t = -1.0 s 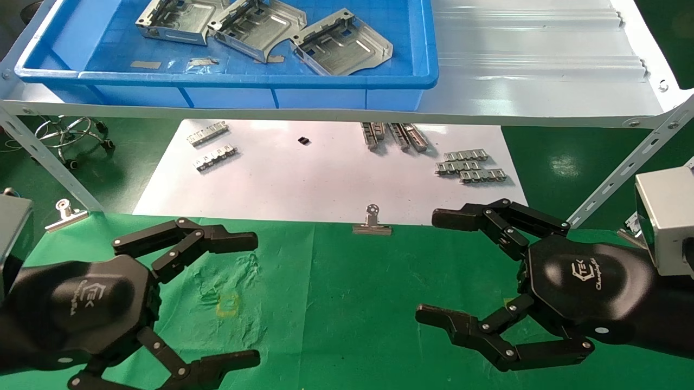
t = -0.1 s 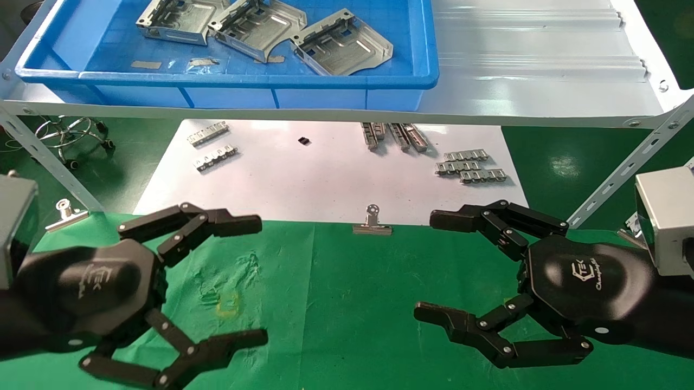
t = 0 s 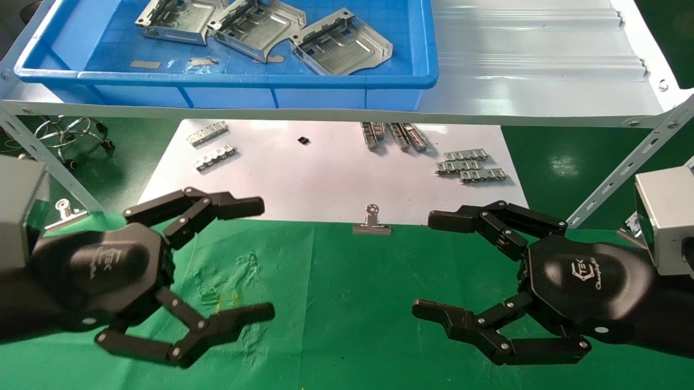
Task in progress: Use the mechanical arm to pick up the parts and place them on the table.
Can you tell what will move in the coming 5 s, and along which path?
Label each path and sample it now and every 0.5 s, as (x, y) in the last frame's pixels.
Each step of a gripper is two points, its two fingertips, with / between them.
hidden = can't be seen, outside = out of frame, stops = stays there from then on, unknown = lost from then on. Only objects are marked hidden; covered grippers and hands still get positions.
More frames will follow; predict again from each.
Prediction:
stamped silver metal bracket: (342, 43) (342, 43) (342, 43) (342, 43) (341, 43) (340, 43) (322, 45) (292, 49) (263, 52) (219, 135) (201, 286)
robot's left gripper: (257, 292)/(250, 212) (308, 131)/(283, 79) (332, 42)/(299, 4) (331, 43)/(298, 10) (332, 47)/(302, 18) (326, 47)/(307, 29) (316, 34)/(310, 28) outside (256, 16)/(251, 7) (204, 115)/(202, 104) (203, 268)/(204, 259)
robot's right gripper: (388, 310)/(400, 224) (381, 294)/(390, 234) (377, 273)/(381, 250) (377, 263)/(378, 258) stops

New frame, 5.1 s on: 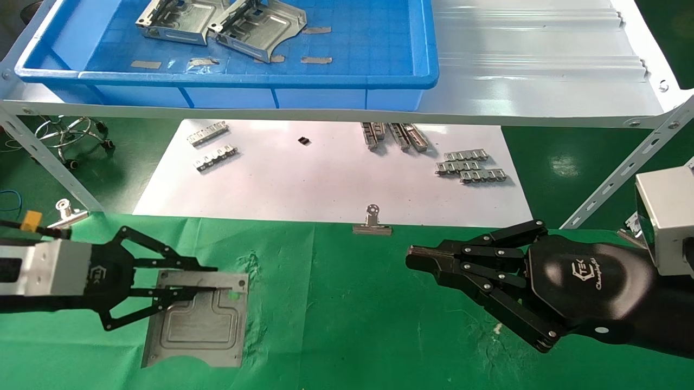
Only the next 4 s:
stamped silver metal bracket: (198, 319) (205, 328) (221, 315) (227, 309) stops
robot's left gripper: (201, 287)/(203, 277) (210, 305)/(212, 297) (223, 295)/(224, 288) (226, 292)/(227, 280) (235, 300)/(236, 268) (247, 307)/(246, 253) (249, 314)/(246, 246) (242, 335)/(241, 253) (231, 374)/(237, 273)
robot's right gripper: (377, 263)/(378, 259) (377, 263)/(378, 259) (377, 263)/(378, 259) (377, 263)/(378, 259) (377, 263)/(378, 259) (377, 268)/(379, 254) (379, 288)/(387, 238) (386, 307)/(398, 226) (390, 313)/(402, 222)

